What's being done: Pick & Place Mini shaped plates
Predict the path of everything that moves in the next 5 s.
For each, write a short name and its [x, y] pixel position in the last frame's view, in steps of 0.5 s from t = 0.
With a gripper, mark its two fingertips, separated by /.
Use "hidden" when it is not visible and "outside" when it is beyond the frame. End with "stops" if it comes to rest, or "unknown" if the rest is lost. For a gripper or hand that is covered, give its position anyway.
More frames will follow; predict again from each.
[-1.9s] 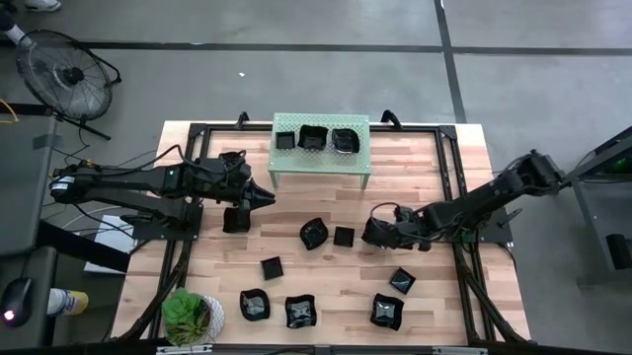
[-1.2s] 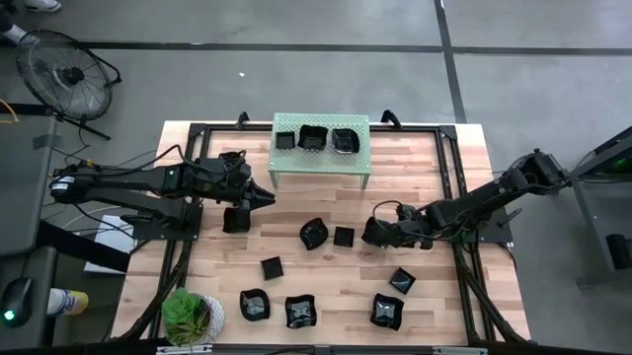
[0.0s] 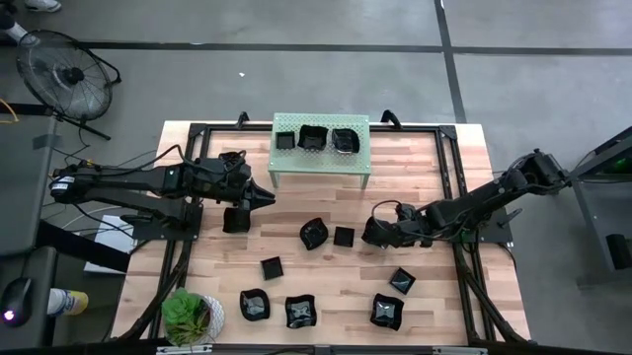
black wavy-edged plate: [377, 234] [377, 234] [376, 235] [375, 230] [373, 225] [367, 194] [353, 156] [334, 133] [315, 124] [308, 111] [310, 126]
robot's right gripper: [384, 240]/[390, 240] [385, 240]/[388, 241] [387, 241]/[387, 241] [387, 242]/[387, 242] [387, 235]/[387, 235] [382, 202]/[382, 202] [373, 157]/[373, 157] [342, 138]/[342, 138] [323, 131]/[323, 131] [323, 117]/[323, 117] [325, 130]/[325, 130]

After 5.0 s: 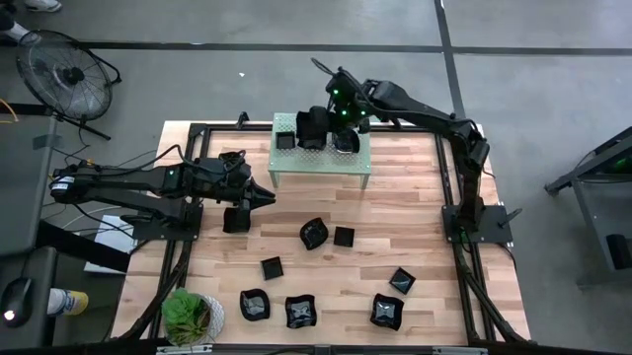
black wavy-edged plate: [310, 126] [312, 133] [310, 136] stops
robot's right gripper: [325, 130]/[325, 130] [326, 138]/[326, 138] [322, 140]/[322, 140] [322, 141]/[325, 141] [332, 132]/[336, 131] [378, 164]/[382, 162] [373, 218]/[377, 217] [361, 236]/[365, 236] [356, 237]/[364, 238] [349, 237]/[357, 238] [347, 239]/[354, 240]

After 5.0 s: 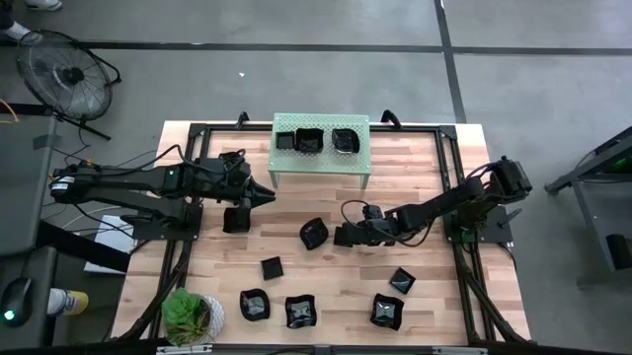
small black square plate: [344, 237] [344, 237] [344, 237] [344, 237] [344, 237] [350, 239] [349, 238] [347, 237] [345, 226] [346, 211] [352, 202]
robot's left gripper: [275, 194]/[276, 198] [275, 194]/[276, 198] [275, 194]/[276, 198] [275, 194]/[276, 198] [275, 194]/[276, 198] [275, 195]/[275, 199] [274, 196]/[275, 200] [274, 195]/[275, 199] [274, 195]/[275, 199] [276, 192]/[276, 196] [278, 176]/[279, 179]
robot's right gripper: [347, 239]/[354, 240] [348, 240]/[354, 240] [349, 239]/[353, 240] [344, 242]/[349, 242] [350, 241]/[355, 241] [354, 240]/[358, 240] [356, 239]/[356, 239] [353, 238]/[353, 238] [352, 227]/[352, 227] [353, 213]/[353, 213] [359, 201]/[359, 201]

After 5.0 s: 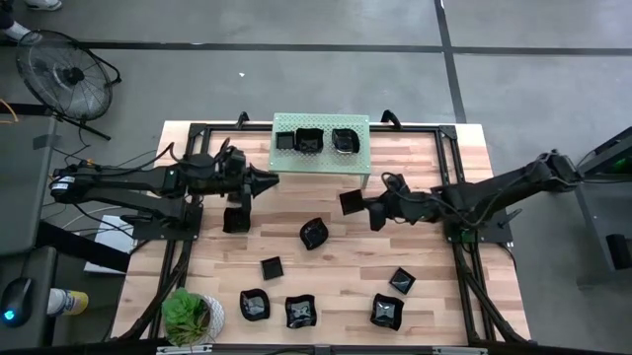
small black square plate: [352, 202] [354, 183] [358, 155] [353, 147] [347, 139] [343, 133] [343, 134] [340, 136] stops
robot's left gripper: [278, 176]/[279, 179] [290, 171]/[291, 174] [290, 157]/[291, 161] [285, 144]/[290, 156] [299, 139]/[306, 152] [308, 141]/[316, 154] [324, 142]/[333, 156] [325, 142]/[334, 155] [325, 142]/[333, 155] [323, 140]/[332, 153] [319, 136]/[329, 146]
robot's right gripper: [359, 201]/[359, 201] [362, 181]/[362, 181] [368, 153]/[368, 153] [351, 144]/[351, 144] [353, 134]/[353, 134] [353, 132]/[353, 132] [354, 132]/[354, 132] [350, 136]/[350, 136] stops

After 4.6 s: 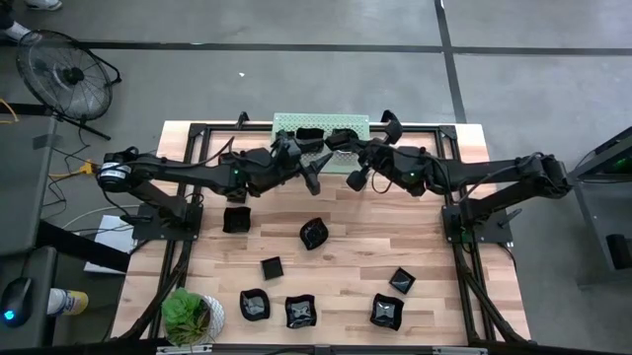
small black square plate: [338, 140] [336, 137] [332, 137] [330, 136] [330, 135] [330, 135] [330, 135] [329, 134] [319, 126] [296, 114] [273, 108]
robot's left gripper: [324, 140]/[333, 153] [318, 135]/[329, 145] [317, 132]/[328, 140] [316, 131]/[326, 138] [318, 133]/[324, 137] [322, 136]/[324, 137] [323, 137]/[323, 137] [322, 136]/[322, 136] [315, 129]/[315, 129] [286, 115]/[286, 115] [263, 112]/[263, 112]
robot's right gripper: [347, 139]/[347, 139] [346, 135]/[346, 135] [341, 136]/[341, 136] [341, 134]/[341, 134] [341, 133]/[341, 133] [340, 134]/[340, 134] [339, 135]/[339, 135] [337, 139]/[341, 134] [352, 133]/[363, 122] [375, 129]/[386, 119] [393, 131]/[403, 123]

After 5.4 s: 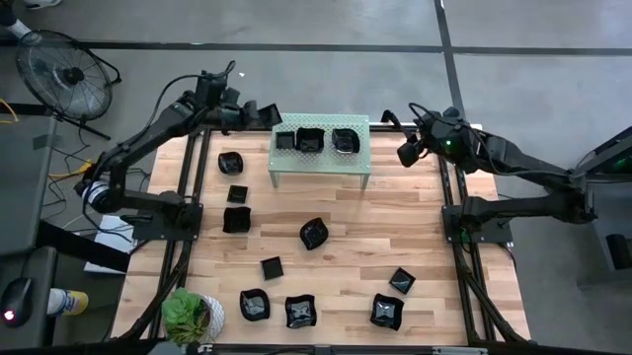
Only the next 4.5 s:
small black square plate: [270, 115] [275, 129] [278, 131] [279, 132] [280, 134] stops
robot's left gripper: [265, 123]/[265, 123] [269, 136]/[269, 136] [272, 137]/[272, 137] [272, 132]/[272, 132] [267, 131]/[267, 131] [274, 139]/[274, 139] stops
robot's right gripper: [402, 129]/[412, 121] [412, 125]/[422, 117] [413, 122]/[423, 114] [411, 125]/[421, 116] stops

